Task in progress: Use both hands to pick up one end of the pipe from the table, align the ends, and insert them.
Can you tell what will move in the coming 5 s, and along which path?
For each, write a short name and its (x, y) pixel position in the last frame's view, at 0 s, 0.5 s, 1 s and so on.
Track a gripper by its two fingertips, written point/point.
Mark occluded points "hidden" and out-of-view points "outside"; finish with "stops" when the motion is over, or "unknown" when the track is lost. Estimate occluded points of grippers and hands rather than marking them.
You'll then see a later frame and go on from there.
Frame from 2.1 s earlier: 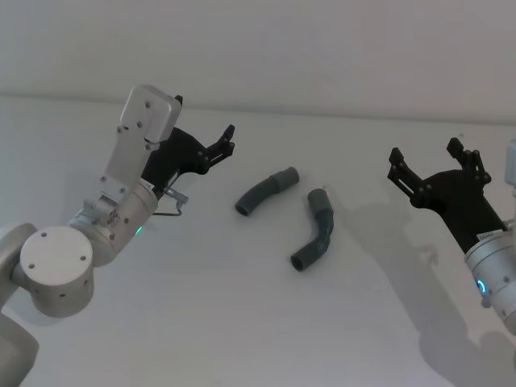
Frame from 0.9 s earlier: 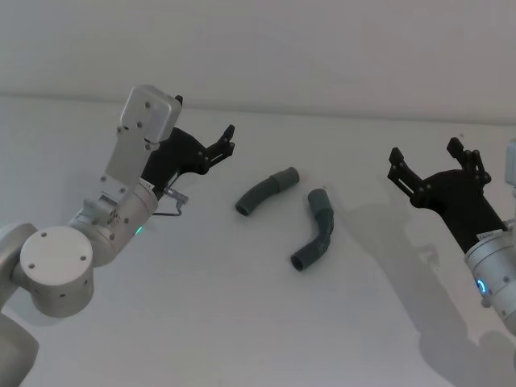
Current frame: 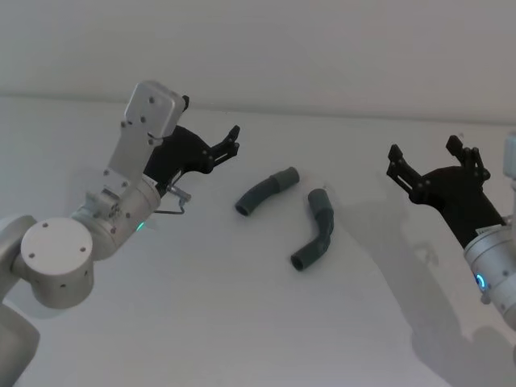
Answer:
robot's left gripper: (189, 100)/(237, 130) (218, 110)/(260, 143) (237, 132)/(272, 165) (240, 145)/(273, 177) (255, 153)/(286, 186) (253, 163)/(284, 194) (243, 165)/(275, 196) stops
robot's right gripper: (393, 147)/(450, 137) (381, 146)/(438, 137) (363, 178)/(419, 167) (343, 210)/(397, 195) (329, 224)/(383, 208) (331, 223)/(384, 207) (319, 222)/(370, 206) (307, 222)/(358, 206) (301, 226)/(351, 210) (298, 226)/(348, 211) (300, 225)/(341, 212)

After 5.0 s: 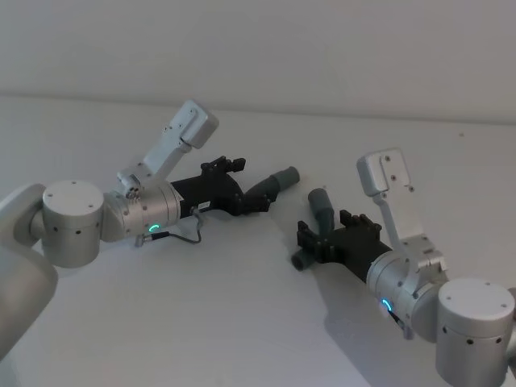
gray pipe with white connector: (270, 189) (270, 189) (270, 189) (270, 185) (267, 181) (267, 181) (270, 175) (275, 165) (275, 159) (276, 153) (268, 156)
bent gray pipe: (318, 229) (317, 233) (318, 233) (318, 233) (318, 233) (319, 233) (323, 224) (340, 210) (368, 205) (397, 200) (396, 199)
robot's left gripper: (245, 163)/(276, 194) (245, 163)/(276, 194) (245, 163)/(276, 194) (251, 169)/(270, 188) (255, 174)/(264, 183) (255, 174)/(264, 183) (258, 169)/(267, 179) (265, 152)/(273, 165) (269, 139)/(275, 156) (267, 136)/(268, 156) (257, 140)/(255, 160)
robot's right gripper: (300, 225)/(341, 212) (311, 222)/(329, 216) (316, 221)/(326, 218) (316, 221)/(325, 218) (316, 221)/(325, 218) (316, 221)/(325, 218) (318, 213)/(327, 209) (333, 190)/(343, 186) (368, 183)/(377, 176) (394, 197)/(402, 187) (401, 210)/(406, 199)

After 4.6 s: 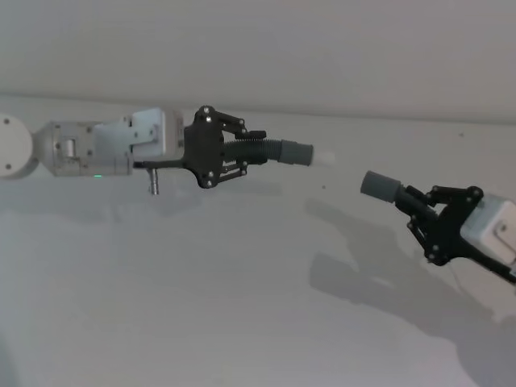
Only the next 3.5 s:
gray pipe with white connector: (276, 152) (266, 157) (257, 161) stops
bent gray pipe: (402, 199) (394, 199) (385, 198) (375, 202) (364, 206) (359, 205) (352, 207) (347, 206)
robot's left gripper: (266, 137)/(266, 157) (255, 141)/(252, 162) (248, 146)/(243, 166) (245, 147)/(240, 167) stops
robot's right gripper: (398, 201)/(405, 191) (400, 210)/(405, 198) (384, 203)/(390, 191) (369, 212)/(375, 200) (361, 212)/(367, 200) (356, 212)/(363, 200) (349, 213)/(356, 202) (343, 212)/(350, 201)

